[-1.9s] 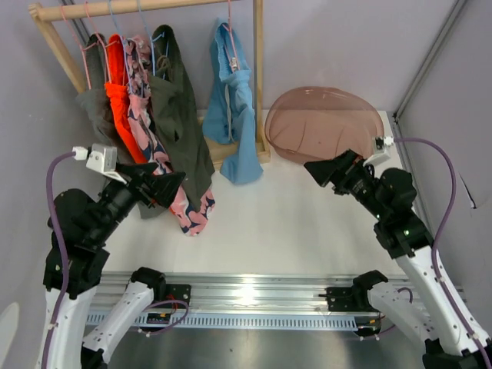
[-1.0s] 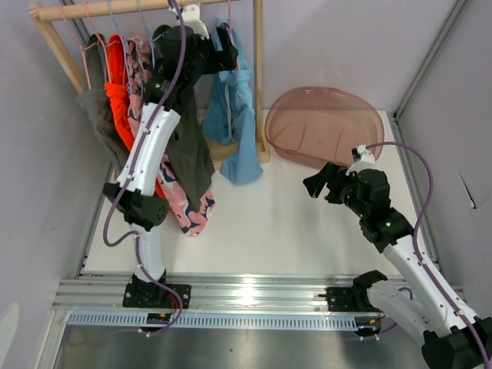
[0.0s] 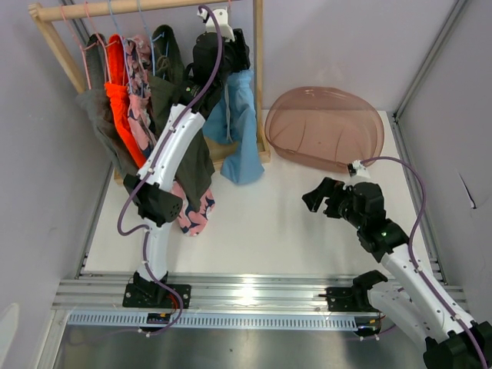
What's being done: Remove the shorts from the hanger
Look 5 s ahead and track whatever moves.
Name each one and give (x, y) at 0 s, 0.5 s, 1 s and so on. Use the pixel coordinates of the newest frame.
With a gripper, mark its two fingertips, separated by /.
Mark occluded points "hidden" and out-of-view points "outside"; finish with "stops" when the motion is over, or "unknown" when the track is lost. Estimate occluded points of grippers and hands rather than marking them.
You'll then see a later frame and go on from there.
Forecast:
light blue shorts: (234, 112) (231, 112) (229, 112) (223, 115) (220, 117) (216, 128) (256, 110) (339, 123) (328, 132) stops
pink wire hanger: (233, 50) (230, 50) (223, 50) (215, 53) (208, 61) (193, 74) (185, 110) (181, 104) (196, 84) (211, 61) (215, 57)
robot's left gripper: (232, 50)/(247, 49) (233, 51)/(233, 51) (222, 46)/(222, 46) (214, 44)/(214, 44) (211, 60)/(211, 60) (195, 60)/(195, 60) (191, 109)/(191, 109) (183, 104)/(183, 104) (200, 75)/(200, 75) (215, 47)/(215, 47) (198, 53)/(224, 50)
robot's right gripper: (304, 196)/(325, 200) (304, 196)/(326, 200) (242, 168)/(270, 157) (195, 164)/(224, 151) (202, 150)/(202, 150) (215, 223)/(215, 223) (292, 53)/(292, 53) (345, 51)/(345, 51) (313, 130)/(337, 139) (278, 185)/(303, 187) (264, 198)/(290, 196)

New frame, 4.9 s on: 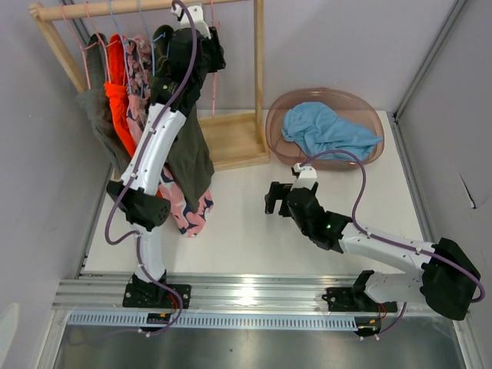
olive green shorts: (181, 123) (181, 123) (180, 123) (179, 123) (180, 123) (181, 121) (181, 119) (181, 121) (178, 122) (183, 136) (198, 157)
pink patterned shorts: (165, 146) (165, 146) (164, 148) (163, 148) (163, 148) (163, 148) (159, 148) (155, 148) (154, 147) (155, 142) (156, 138)
blue wire hanger: (155, 55) (155, 55) (155, 55) (155, 55) (155, 55) (158, 54) (166, 54) (165, 55) (160, 62) (156, 77) (153, 92)
robot's left gripper: (209, 51)/(221, 50) (113, 45)/(146, 33) (135, 56)/(161, 48) (144, 52)/(159, 47) (154, 54)/(158, 53) (157, 50)/(157, 50) (165, 49)/(165, 49) (164, 53)/(164, 53) (155, 59)/(155, 59) (163, 75)/(163, 75) (152, 71)/(152, 71)
robot's right gripper: (266, 196)/(292, 195) (256, 203)/(282, 200) (259, 206)/(286, 203) (265, 208)/(292, 206) (265, 208)/(293, 206) (256, 203)/(284, 197) (160, 163)/(194, 144) (140, 167)/(170, 149) (170, 156)/(170, 156) (186, 217)/(186, 217) (198, 252)/(198, 252)

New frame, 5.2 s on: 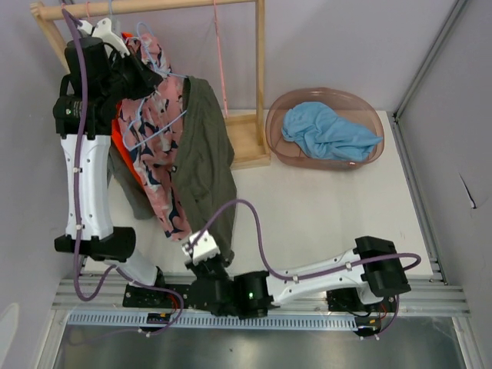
olive green shorts: (205, 165) (260, 123) (337, 104) (367, 107) (338, 116) stops
pink wire hanger: (221, 57) (227, 45) (221, 50) (208, 57) (203, 59) (197, 57) (196, 57) (199, 57) stops
blue wire hanger: (151, 96) (152, 120) (155, 124) (160, 114) (166, 91) (174, 65) (181, 60) (183, 58) stops
robot's left gripper: (159, 77)/(159, 77) (153, 112)/(153, 112) (156, 109)/(156, 109) (156, 104)/(156, 104) (165, 75)/(165, 75) (170, 39)/(170, 39) (184, 48)/(184, 48) (161, 58)/(185, 54) (98, 52)/(125, 43) (103, 62)/(126, 54) (122, 67)/(131, 64)
robot's right gripper: (200, 237)/(200, 237) (259, 84)/(259, 84) outside (348, 44)/(348, 44) (304, 128)/(328, 134) (295, 154)/(320, 161) (282, 168)/(308, 173) (275, 173)/(301, 177) (274, 177)/(301, 180) (276, 181)/(302, 183) (280, 184)/(306, 187)

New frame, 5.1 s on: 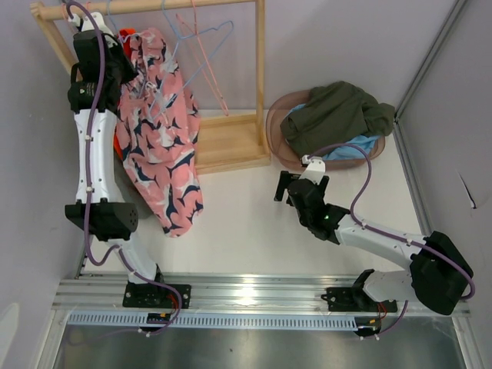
pink patterned shorts: (161, 135) (165, 132) (169, 125) (163, 125) (165, 135) (205, 131) (252, 111) (290, 114) (306, 125) (317, 117) (314, 125)
orange shorts: (134, 127) (137, 129) (140, 129) (140, 130) (142, 132) (148, 132) stops
pink wire hanger: (202, 57) (202, 57) (202, 57) (202, 57) (202, 57) (199, 56) (195, 52) (193, 50) (196, 55) stops
blue wire hanger: (184, 58) (185, 58) (187, 58) (188, 58) (189, 57) (190, 57) (193, 52) (197, 51) (199, 56) stops
blue wire hanger: (131, 58) (134, 54) (143, 55) (140, 63) (138, 84) (141, 99) (160, 108) (196, 131) (219, 155) (180, 127) (138, 94)
robot's left gripper: (126, 67)/(130, 65) (134, 58)/(134, 58) (143, 56)/(143, 56) (140, 63)/(140, 63) (137, 73)/(137, 73) (142, 93)/(142, 93) (155, 104)/(155, 104) (195, 127)/(195, 127) (235, 176)/(235, 176) (175, 126)/(175, 126) (130, 88)/(130, 88)
robot's right gripper: (280, 184)/(307, 187) (272, 183)/(300, 183) (167, 148)/(201, 134) (135, 171)/(161, 157) (176, 226)/(176, 226) (228, 165)/(228, 165) outside (335, 61)/(335, 61) (373, 64)/(373, 64) (411, 38)/(411, 38) (326, 102)/(351, 112)

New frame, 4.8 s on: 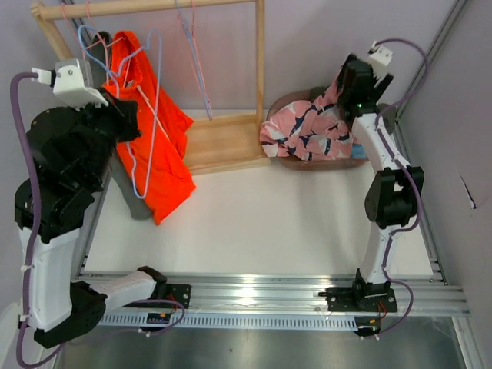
pink patterned shorts: (311, 127) (320, 122) stops
orange shorts: (150, 132) (150, 132) (150, 132) (150, 132) (150, 132) (150, 132) (151, 131) (154, 129) (159, 127) (154, 129) (157, 139)
blue wire hanger: (135, 104) (146, 73) (159, 64) (166, 62) (166, 62) (165, 61) (164, 60) (166, 60) stops
pink wire hanger: (111, 55) (111, 55) (111, 55) (111, 55) (111, 55) (111, 55) (112, 55) (115, 54) (129, 52) (132, 57) (128, 73)
robot's left gripper: (136, 101)/(136, 101) (143, 66)/(143, 66) (168, 43)/(168, 43) (171, 61)/(171, 61) (129, 58)/(154, 53) (89, 65)/(113, 55) (112, 69)/(118, 67) (119, 64)/(119, 64) (133, 60)/(133, 60) (134, 66)/(134, 66) (128, 74)/(128, 74)
robot's right gripper: (352, 74)/(376, 87) (308, 139)/(334, 149) (273, 196)/(299, 196) (270, 199)/(297, 199) (268, 204)/(295, 202) (263, 207)/(290, 204) (264, 211)/(290, 209) (260, 211)/(286, 206) (165, 151)/(198, 135) (116, 186)/(146, 166) (148, 184)/(148, 184)

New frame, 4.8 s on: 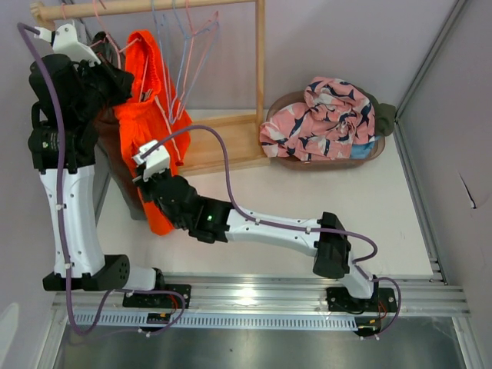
olive green shorts: (337, 118) (337, 118) (337, 118) (337, 118) (337, 118) (341, 118) (346, 119) stops
orange shorts: (151, 131) (167, 154) (175, 152) (203, 157) (268, 114) (306, 127) (305, 138) (303, 144) stops
blue wire hanger: (189, 60) (191, 60) (191, 60) (194, 58) (194, 58) (197, 57) (197, 58) (196, 58) (196, 58) (198, 58) (203, 58)
blue wire hanger: (168, 60) (168, 60) (169, 60) (166, 60) (163, 58) (153, 57) (131, 60) (130, 60) (148, 58) stops
pink wire hanger: (129, 68) (126, 83) (131, 109) (129, 127) (131, 127) (124, 109) (123, 82) (135, 71) (159, 70) (178, 53) (182, 55)
robot's left gripper: (131, 75)/(131, 75) (130, 78)/(130, 78) (140, 105)/(140, 105) (132, 120)/(132, 120) (136, 123)/(136, 123) (128, 109)/(128, 109) (115, 60)/(115, 60) (138, 76)/(138, 76) (165, 63)/(165, 63) (182, 47)/(182, 47) (189, 66)/(196, 64)
robot's right gripper: (137, 169)/(137, 169) (178, 240)/(178, 239) (176, 154)/(176, 154) (208, 128)/(208, 128) (310, 58)/(310, 58) (349, 63)/(349, 63) (278, 160)/(302, 162) (273, 178)/(298, 179) (282, 183)/(307, 185) (286, 182)/(311, 186) (287, 182)/(311, 186)

